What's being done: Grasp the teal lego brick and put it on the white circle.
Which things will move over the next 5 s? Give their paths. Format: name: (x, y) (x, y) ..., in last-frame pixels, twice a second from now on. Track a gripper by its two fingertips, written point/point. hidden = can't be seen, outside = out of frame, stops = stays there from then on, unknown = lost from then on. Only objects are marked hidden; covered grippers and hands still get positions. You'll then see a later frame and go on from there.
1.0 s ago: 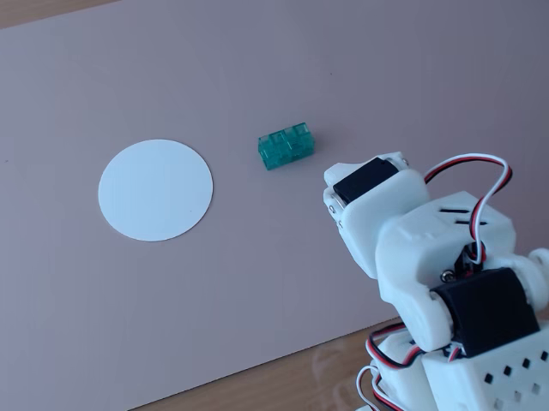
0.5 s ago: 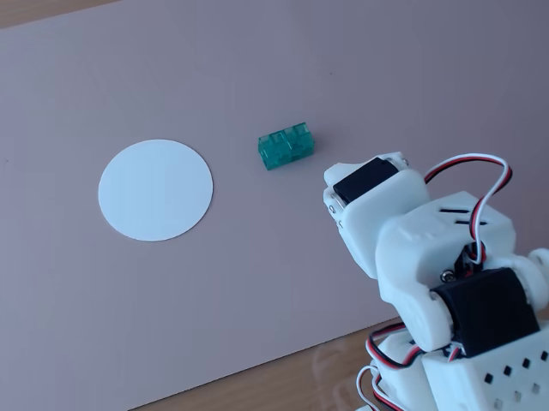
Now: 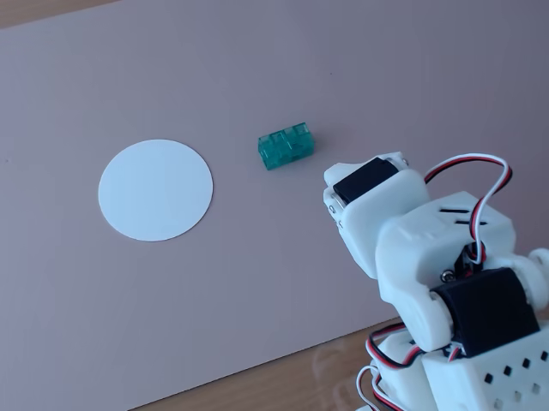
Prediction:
teal lego brick: (286, 146) (286, 146) (286, 146) (286, 146) (286, 146) (286, 146) (286, 146) (286, 146) (283, 149) (284, 110) (217, 87)
gripper: (334, 182)/(334, 182) (334, 182)/(334, 182) (334, 182)/(334, 182) (335, 182)/(335, 182) (327, 148)/(327, 148) (316, 110)/(316, 110) (300, 138)/(300, 138) (298, 148)/(267, 97) (291, 162)/(282, 151) (297, 135)/(289, 121) (223, 72)/(211, 54)

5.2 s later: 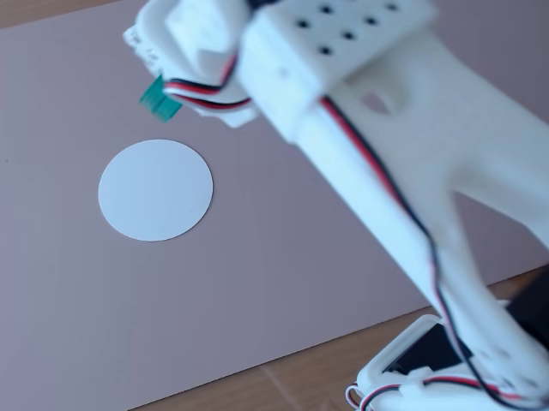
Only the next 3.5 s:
teal lego brick: (171, 90) (159, 150) (154, 175) (152, 182) stops
gripper: (183, 93)/(169, 79) (173, 167)/(159, 159) (168, 174)/(139, 160) (155, 145)/(116, 122) (253, 2)/(253, 2) (356, 85)/(356, 85) (341, 134)/(341, 134) (331, 188)/(331, 188)

